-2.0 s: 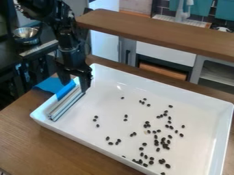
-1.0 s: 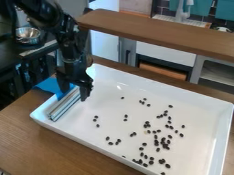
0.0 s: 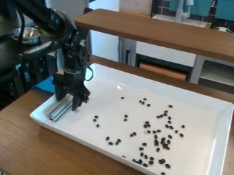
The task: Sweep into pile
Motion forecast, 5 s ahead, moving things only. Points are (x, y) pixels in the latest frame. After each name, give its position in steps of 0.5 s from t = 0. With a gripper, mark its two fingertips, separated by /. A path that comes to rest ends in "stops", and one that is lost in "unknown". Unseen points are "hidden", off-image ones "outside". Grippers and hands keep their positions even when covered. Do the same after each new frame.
silver aluminium bar: (67, 103) (68, 107) (76, 111) (85, 116) (97, 123) (114, 130) (136, 143) (156, 159) (165, 157) (165, 139) (138, 107)
black beans: (149, 136) (149, 136) (149, 136) (149, 136) (150, 136) (152, 137) (155, 138) (168, 148) (175, 150) stops
white rectangular tray: (139, 122) (139, 122) (139, 122) (140, 122) (140, 122) (140, 122) (139, 123) (137, 126) stops
black robot gripper: (59, 101)/(74, 110) (61, 105)/(72, 111) (70, 108)/(79, 115) (79, 112)/(88, 119) (91, 120)/(102, 128) (108, 127)/(118, 134) (128, 138)/(139, 146) (148, 156)/(160, 166) (156, 155)/(170, 166) (156, 138)/(170, 146) (129, 104)/(142, 109)

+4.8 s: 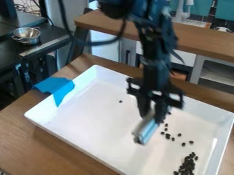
silver aluminium bar: (154, 120) (116, 87) (97, 82) (100, 90) (103, 98) (107, 102) (117, 106) (129, 111) (136, 114) (150, 122) (165, 131)
black beans: (177, 150) (177, 150) (177, 150) (177, 150) (177, 150) (177, 150) (178, 150) (178, 150) (179, 150) (182, 152) (185, 154)
black robot gripper: (144, 117)/(158, 123) (107, 83)/(119, 88) (89, 80)/(99, 84) (92, 88)/(102, 92) (96, 95)/(105, 101) (100, 99)/(109, 105) (111, 103)/(120, 109) (123, 108)/(132, 113) (131, 110)/(140, 117) (144, 119)/(154, 127) (158, 127)/(168, 138)

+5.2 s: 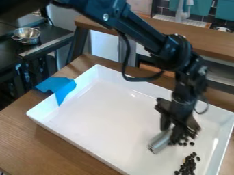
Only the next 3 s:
silver aluminium bar: (170, 134) (170, 136) (161, 132) (116, 90) (87, 85) (81, 98) (79, 99)
black beans: (186, 155) (190, 158) (192, 160) stops
black robot gripper: (164, 131)/(174, 142) (162, 132)/(173, 141) (152, 129)/(163, 134) (108, 87)/(119, 91) (79, 82)/(89, 87) (74, 94)/(83, 99) (72, 95)/(81, 101)

